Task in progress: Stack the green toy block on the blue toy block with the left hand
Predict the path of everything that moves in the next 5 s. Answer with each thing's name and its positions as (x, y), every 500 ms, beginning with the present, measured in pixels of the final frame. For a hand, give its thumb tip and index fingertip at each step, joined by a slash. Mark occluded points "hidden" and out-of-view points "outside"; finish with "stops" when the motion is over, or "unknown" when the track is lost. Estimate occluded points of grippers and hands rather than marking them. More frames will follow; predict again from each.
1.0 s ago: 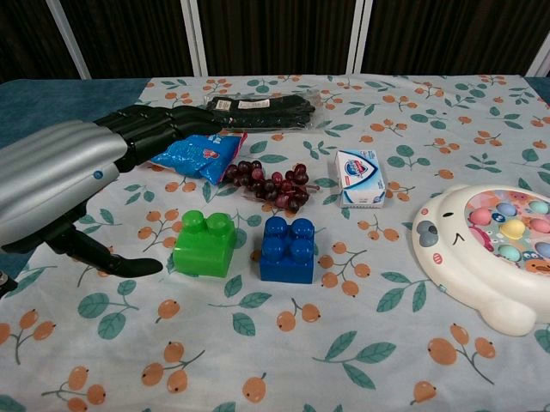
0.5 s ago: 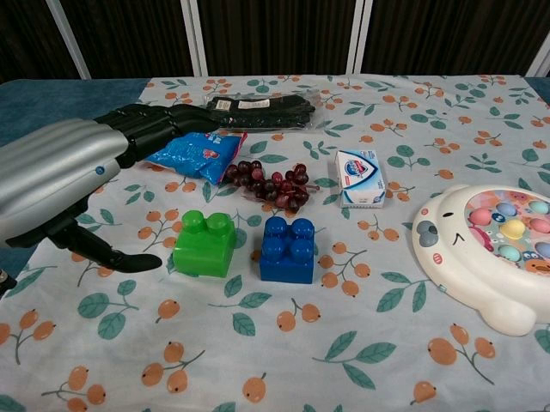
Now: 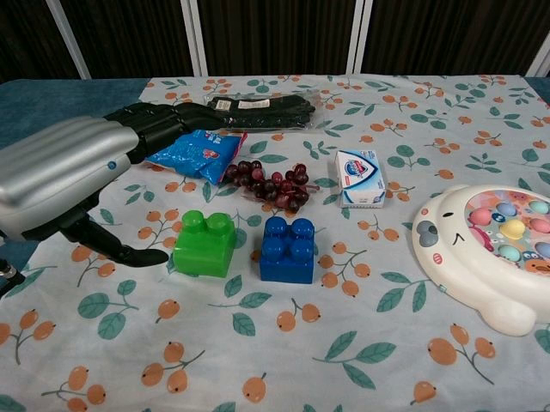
green toy block: (205, 245) (205, 245) (205, 245) (205, 245) (208, 245) (215, 239) (241, 209) (279, 199) (286, 198) (286, 205) (285, 215)
left robot hand: (167, 257)/(224, 123) (162, 258)/(213, 150) (189, 261)/(236, 181) (201, 262)/(237, 205) (202, 267)/(233, 217) (210, 261)/(240, 210) (237, 233)/(267, 178) (281, 223)/(303, 170) (289, 222)/(310, 168) (290, 228)/(308, 175) (289, 239)/(306, 185)

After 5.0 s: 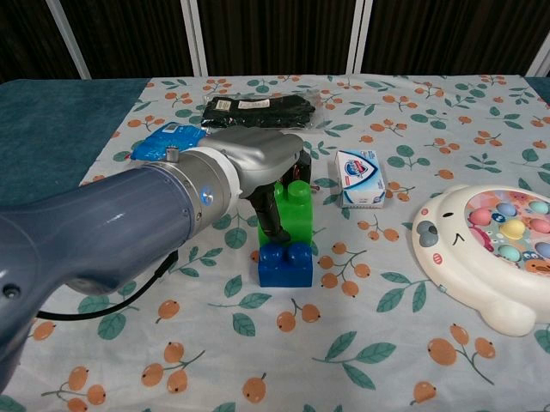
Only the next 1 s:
left robot hand: (289, 239)/(306, 185) (284, 237)/(312, 168) (239, 209)/(281, 113)

